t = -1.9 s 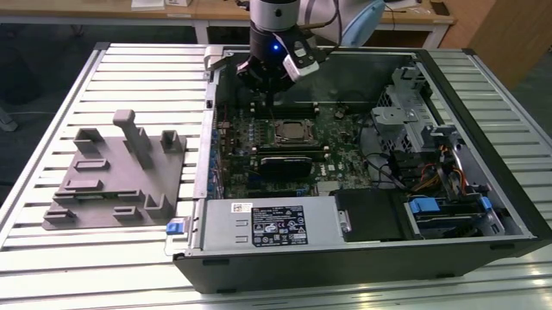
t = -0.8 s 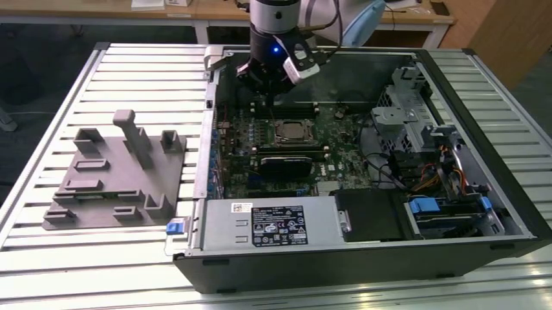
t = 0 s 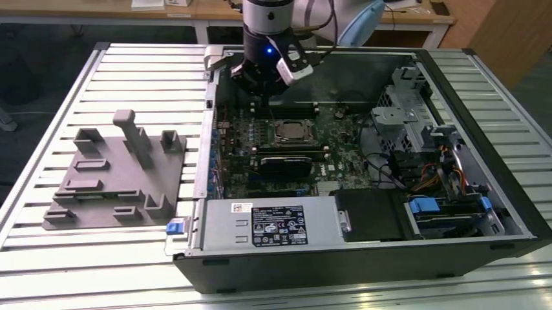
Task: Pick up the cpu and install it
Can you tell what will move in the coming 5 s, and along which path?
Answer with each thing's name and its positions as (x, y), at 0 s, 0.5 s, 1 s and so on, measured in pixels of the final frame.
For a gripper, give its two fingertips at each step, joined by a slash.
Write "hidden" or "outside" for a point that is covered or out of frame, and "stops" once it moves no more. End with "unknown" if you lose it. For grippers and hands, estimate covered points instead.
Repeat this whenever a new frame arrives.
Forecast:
thin metal CPU socket lever: (271, 111) (271, 111) (271, 111) (272, 111) (273, 110) (276, 110) (279, 111) (282, 111) stops
gripper: (264, 112)/(264, 112) (262, 111)/(262, 111) (262, 108)/(262, 108) (263, 108)/(263, 108) (268, 108)/(268, 108) (273, 108)/(272, 108) (277, 109)/(276, 109) stops

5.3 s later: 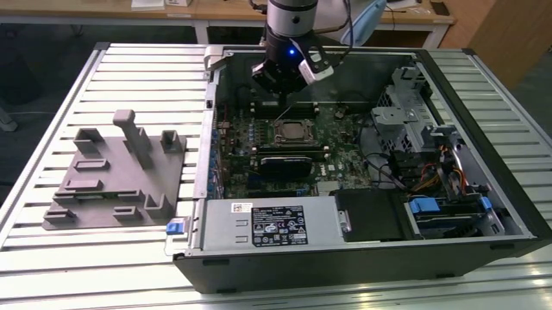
gripper: (280, 108)/(280, 108) (280, 108)/(280, 108) (281, 109)/(281, 109) (282, 109)/(282, 109) (283, 109)/(283, 109) (285, 109)/(285, 109) (288, 110)/(287, 110) (288, 111)/(288, 111) (289, 113)/(289, 113) stops

